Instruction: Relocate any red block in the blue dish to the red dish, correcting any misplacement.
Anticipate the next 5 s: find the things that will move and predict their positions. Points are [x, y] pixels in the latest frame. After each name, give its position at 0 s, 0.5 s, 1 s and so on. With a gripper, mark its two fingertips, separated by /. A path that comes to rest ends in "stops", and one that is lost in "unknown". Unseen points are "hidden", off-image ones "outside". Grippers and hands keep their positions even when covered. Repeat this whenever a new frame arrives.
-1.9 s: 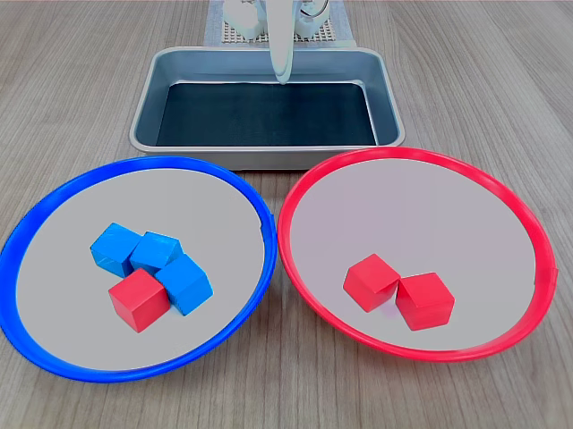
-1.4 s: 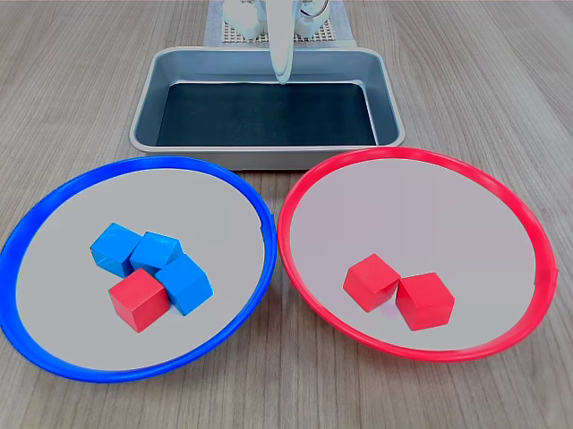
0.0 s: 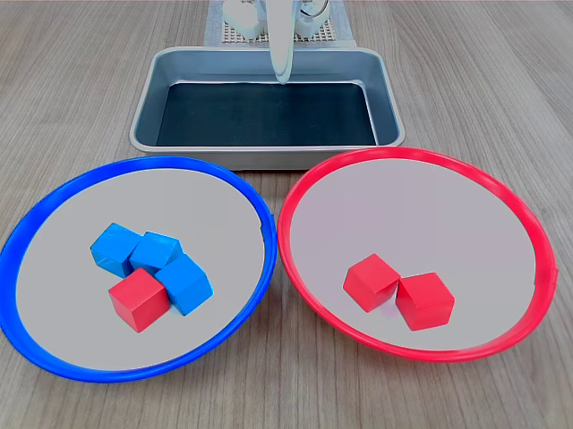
red block: [140, 299] [140, 299] [140, 299] [140, 299] [140, 299] [140, 299] [140, 299] [134, 294] [133, 287] [155, 246] [303, 194]
blue block: [117, 249] [117, 249] [117, 249] [117, 249] [117, 249] [117, 249] [117, 249] [131, 239] [138, 232] stops
white robot gripper: [283, 82]/[280, 73] outside outside [111, 108]/[131, 111] [77, 235]/[114, 249] [90, 273]/[141, 307] [107, 282]/[158, 315] [112, 281]/[151, 317] [119, 277]/[148, 315] [143, 245]/[177, 277] [283, 209]/[332, 219]

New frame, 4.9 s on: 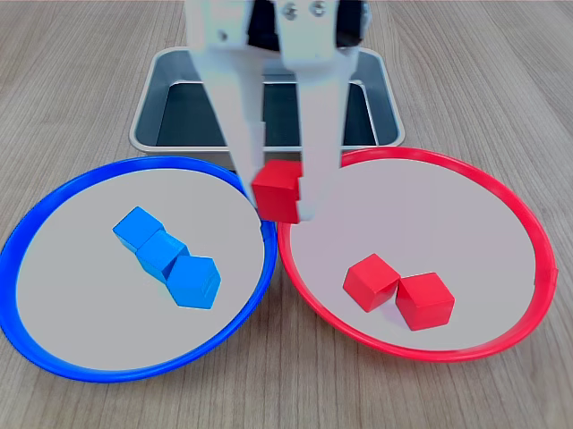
red block: [278, 191] [401, 205] [404, 225] [408, 246] [410, 251] stops
white robot gripper: [261, 206]/[306, 217] [372, 219]/[433, 226] [377, 235]/[433, 241] [382, 251]/[433, 255] [378, 231]/[451, 241] [343, 133]/[386, 132] [302, 63]/[308, 53] [285, 83]/[282, 73] [286, 80]/[284, 70] [288, 82]/[286, 73] [288, 83]/[286, 74]

